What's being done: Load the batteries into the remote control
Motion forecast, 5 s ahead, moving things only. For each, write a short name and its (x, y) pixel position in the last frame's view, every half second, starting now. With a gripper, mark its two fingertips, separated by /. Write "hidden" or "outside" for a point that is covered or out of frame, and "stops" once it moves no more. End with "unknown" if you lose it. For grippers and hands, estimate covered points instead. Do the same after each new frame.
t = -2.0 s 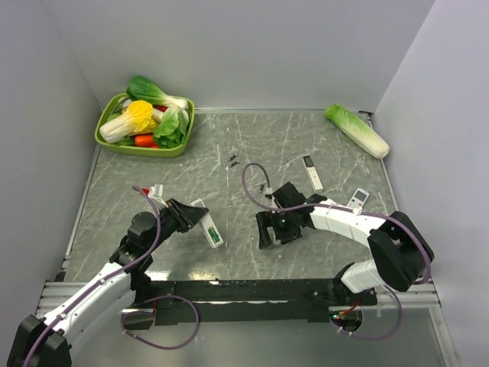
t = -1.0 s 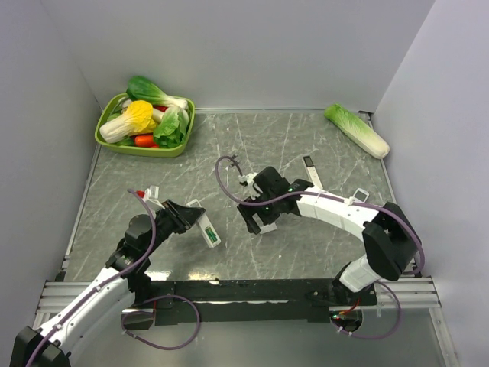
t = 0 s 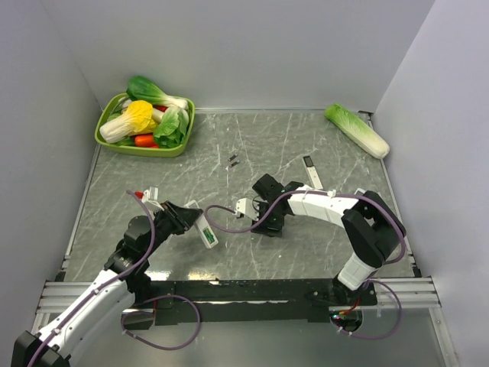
white remote with green batteries: (202, 224) (202, 225) (202, 224) (202, 224) (203, 224) (203, 223) (203, 224) (203, 220) (202, 209) (200, 203) (198, 200)
robot's left gripper: (198, 211)/(201, 210) (198, 211)/(201, 210) (199, 211)/(201, 210) (199, 211)/(201, 210) (199, 210)/(202, 209) (199, 210)/(202, 209) (199, 210)/(202, 209) (199, 210)/(201, 209) (193, 193)/(194, 192) (195, 190)/(196, 188) (189, 186)/(189, 185)
robot's right gripper: (270, 236)/(271, 221) (269, 232)/(269, 226) (262, 228)/(265, 224) (257, 228)/(265, 221) (258, 228)/(266, 221) (260, 228)/(267, 222) (263, 228)/(267, 224) (266, 231)/(270, 227) (254, 220)/(257, 216) (232, 215)/(236, 210) (219, 213)/(223, 208)

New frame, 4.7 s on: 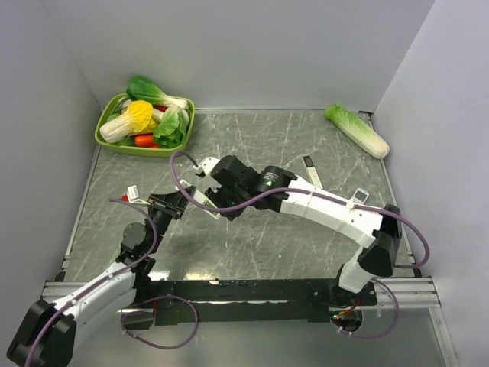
white remote with green batteries: (199, 200) (197, 200) (195, 200) (195, 200) (195, 200) (195, 201) (195, 202) (197, 204) (195, 208) (190, 210) (190, 212)
small white battery cover: hidden hidden hidden hidden hidden (225, 226) (248, 261) (264, 285) stops
robot's left gripper: (192, 187)/(193, 186) (190, 187)/(190, 186) (190, 188)/(190, 187) (190, 189)/(190, 187) (190, 189)/(191, 187) (190, 190)/(191, 188) (191, 190)/(190, 188) (189, 193)/(190, 191) (187, 197)/(188, 195) (181, 201)/(183, 199) (182, 203)/(184, 200)
robot's right gripper: (223, 213)/(227, 208) (217, 214)/(221, 209) (217, 218)/(220, 212) (215, 217)/(219, 211) (215, 217)/(219, 212) (214, 218)/(219, 211) (214, 218)/(219, 210) (246, 229)/(257, 216) (256, 277)/(267, 264) (255, 286)/(263, 277) (257, 286)/(264, 280)

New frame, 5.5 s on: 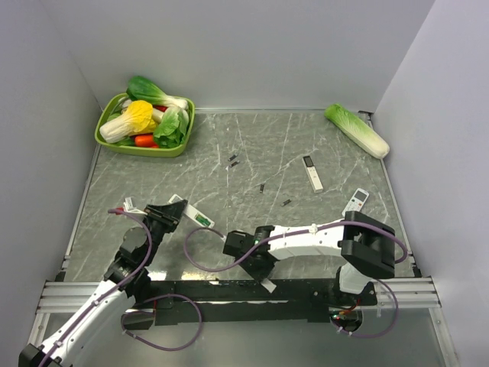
small white battery cover: (267, 284) (258, 242) (252, 229) stops
robot's left gripper: (183, 202)/(185, 200) (185, 201)/(186, 199) (189, 199)/(190, 197) (190, 198)/(192, 196) (190, 196)/(191, 194) (192, 200)/(193, 194) (197, 197)/(197, 193) (198, 197)/(198, 193) (199, 198)/(197, 192) (198, 196)/(198, 194) (196, 194)/(194, 191)
robot's right gripper: (260, 279)/(264, 275) (249, 229)/(252, 225) (244, 231)/(257, 217) (206, 225)/(220, 205) (204, 223)/(210, 214) (213, 225)/(218, 216) (210, 222)/(215, 212) (210, 221)/(215, 212) (210, 220)/(215, 211) (209, 218)/(214, 209) (233, 222)/(246, 203)

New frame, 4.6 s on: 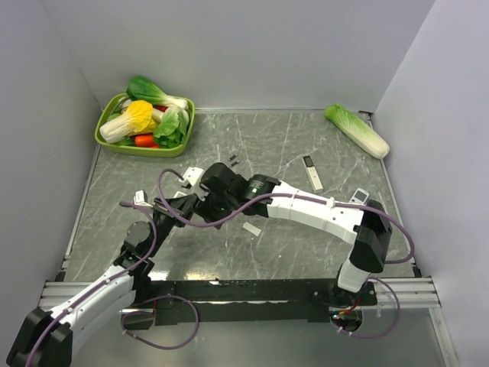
robot's left gripper: (198, 196)/(197, 193) (196, 194)/(194, 191) (189, 195)/(188, 192) (187, 197)/(187, 194) (185, 197)/(185, 194) (186, 198)/(185, 195) (186, 198)/(185, 195) (186, 198)/(185, 195) (187, 198)/(186, 195) (189, 197)/(188, 194) (191, 196)/(190, 193)
robot's right gripper: (207, 221)/(215, 206) (242, 220)/(256, 203) (254, 232)/(260, 224) (250, 230)/(257, 223) (249, 232)/(256, 225) (250, 234)/(257, 227) (250, 234)/(255, 227) (251, 233)/(254, 229) (250, 220)/(254, 216) (234, 206)/(237, 201) (211, 209)/(214, 203)

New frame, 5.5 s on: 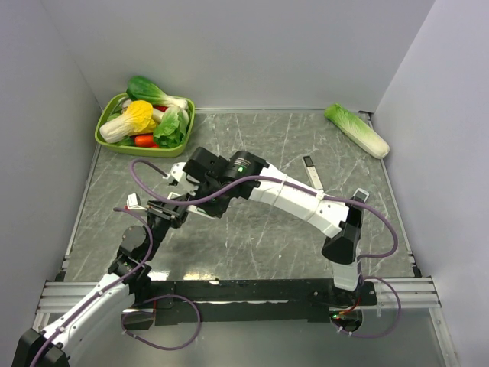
robot's right gripper: (211, 214)/(214, 208) (211, 216)/(214, 210) (212, 217)/(214, 211) (213, 218)/(215, 213) (213, 219)/(215, 212) (212, 220)/(215, 211) (212, 219)/(216, 211) (210, 219)/(215, 210) (206, 220)/(215, 203) (204, 215)/(214, 198) (204, 215)/(210, 205)

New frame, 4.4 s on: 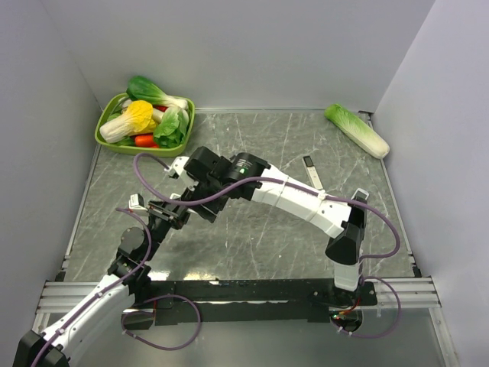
robot's right gripper: (204, 216)/(214, 199) (204, 215)/(210, 204) (205, 216)/(211, 207) (203, 215)/(214, 203) (201, 213)/(214, 200) (198, 207)/(213, 193) (200, 207)/(213, 195) (201, 205)/(213, 194) (200, 206)/(212, 195) (199, 206)/(212, 194) (200, 203)/(215, 188)

